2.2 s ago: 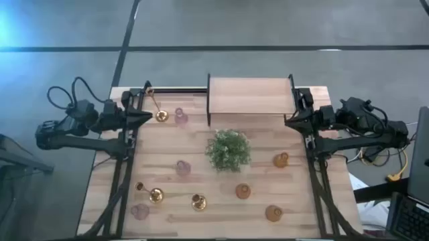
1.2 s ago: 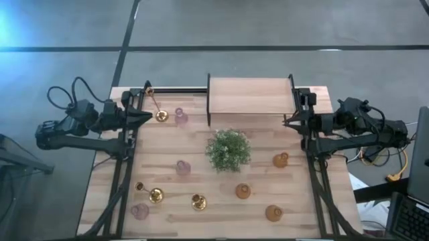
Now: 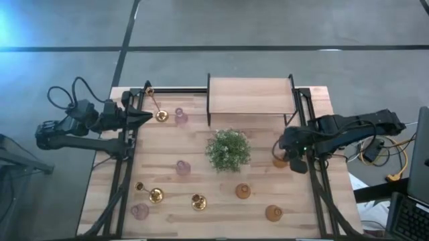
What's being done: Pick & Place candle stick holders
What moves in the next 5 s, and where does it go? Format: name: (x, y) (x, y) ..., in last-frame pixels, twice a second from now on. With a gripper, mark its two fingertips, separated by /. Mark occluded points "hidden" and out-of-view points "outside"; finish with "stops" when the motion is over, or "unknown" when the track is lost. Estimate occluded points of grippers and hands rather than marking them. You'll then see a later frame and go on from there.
amber glass candle holder: (281, 160) (281, 160) (281, 160) (281, 160) (278, 156) (273, 133) (271, 96) (276, 79) (280, 76) stops
robot's right gripper: (284, 162)/(284, 161) (285, 164)/(285, 161) (285, 165)/(284, 160) (285, 163)/(285, 158) (281, 159)/(281, 158) (277, 130)/(277, 129) (276, 88)/(276, 87) (280, 75)/(280, 74) (284, 72)/(284, 72) (284, 75)/(285, 75) (283, 77)/(283, 77)

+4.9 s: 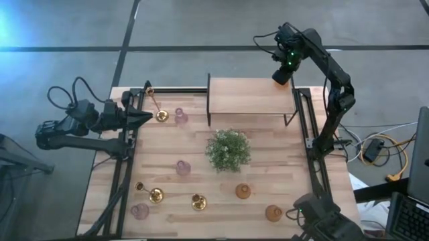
robot's right gripper: (283, 76)/(284, 76) (283, 78)/(283, 77) (282, 79)/(284, 77) (281, 80)/(285, 75) (284, 77)/(288, 72) (268, 106)/(268, 102) (276, 161)/(275, 158) (286, 179)/(285, 177) (284, 188)/(284, 186) (282, 202)/(281, 200) (278, 212)/(277, 209)

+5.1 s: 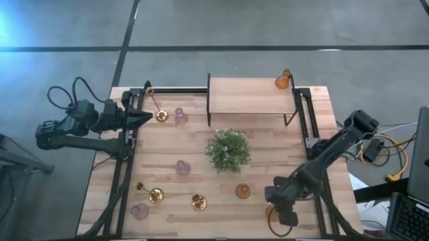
amber glass candle holder: (273, 213) (273, 213) (273, 213) hidden (276, 183) (272, 158) (268, 120) (271, 97) (275, 92) stops
robot's right gripper: (277, 212)/(277, 210) (278, 210)/(278, 207) (279, 209)/(279, 206) (282, 206)/(282, 206) (283, 194)/(283, 193) (277, 156)/(277, 155) (271, 115)/(271, 114) (276, 93)/(276, 92) (278, 90)/(278, 90) stops

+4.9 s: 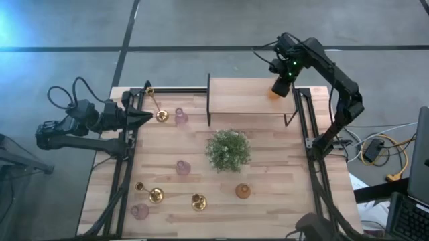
robot's right gripper: (278, 88)/(279, 88) (278, 89)/(278, 88) (277, 87)/(277, 86) (276, 87)/(277, 85) (277, 85)/(280, 82) (279, 83)/(282, 78) (279, 87)/(281, 82) (273, 117)/(273, 113) (271, 160)/(270, 157) (281, 181)/(280, 178) (272, 195)/(271, 190)

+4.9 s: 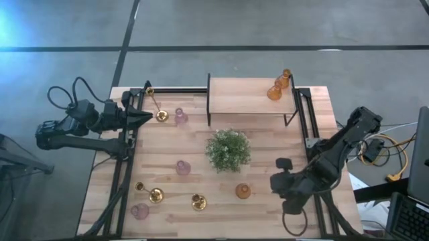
amber glass candle holder: (243, 191) (243, 191) (243, 191) (243, 191) hidden hidden (263, 179) (266, 148) (272, 116) (282, 106) (287, 103)
robot's right gripper: (273, 193)/(273, 189) (264, 198)/(262, 191) (255, 197)/(252, 191) (249, 196)/(246, 190) (248, 197)/(245, 192) (249, 192)/(249, 191) (262, 184)/(262, 184) (274, 140)/(274, 140) (277, 106)/(277, 106) (289, 102)/(289, 102) (291, 100)/(291, 100)

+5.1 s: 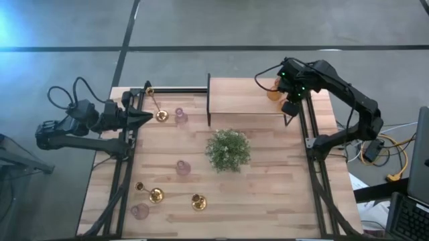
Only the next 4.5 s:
robot's right gripper: (290, 100)/(290, 99) (289, 97)/(289, 96) (288, 97)/(289, 96) (287, 99)/(288, 96) (289, 97)/(291, 93) (277, 101)/(278, 97) (270, 111)/(270, 111) (267, 117)/(267, 117) (254, 157)/(254, 157) (249, 158)/(249, 158)

